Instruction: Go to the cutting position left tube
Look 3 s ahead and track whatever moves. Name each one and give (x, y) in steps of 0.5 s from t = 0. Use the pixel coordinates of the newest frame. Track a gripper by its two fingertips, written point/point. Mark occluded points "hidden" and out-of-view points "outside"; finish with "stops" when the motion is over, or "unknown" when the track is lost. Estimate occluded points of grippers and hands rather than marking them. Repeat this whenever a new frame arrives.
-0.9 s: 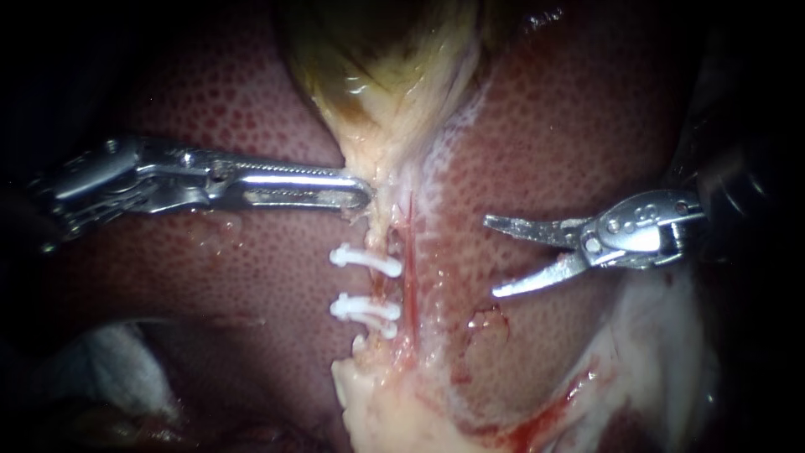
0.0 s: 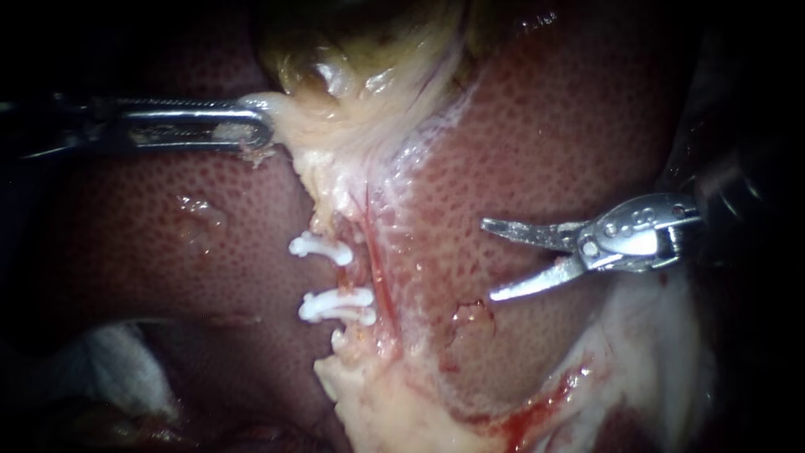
left gripper: (273, 123)/(270, 132) (274, 128)/(272, 137) (277, 132)/(274, 141) (278, 135)/(275, 143) (280, 136)/(278, 144) stops
right gripper: (482, 224)/(491, 297) (406, 242)/(402, 311) (352, 252)/(343, 312) (326, 263)/(320, 318) (304, 266)/(301, 322) (291, 265)/(287, 319) (287, 264)/(282, 317)

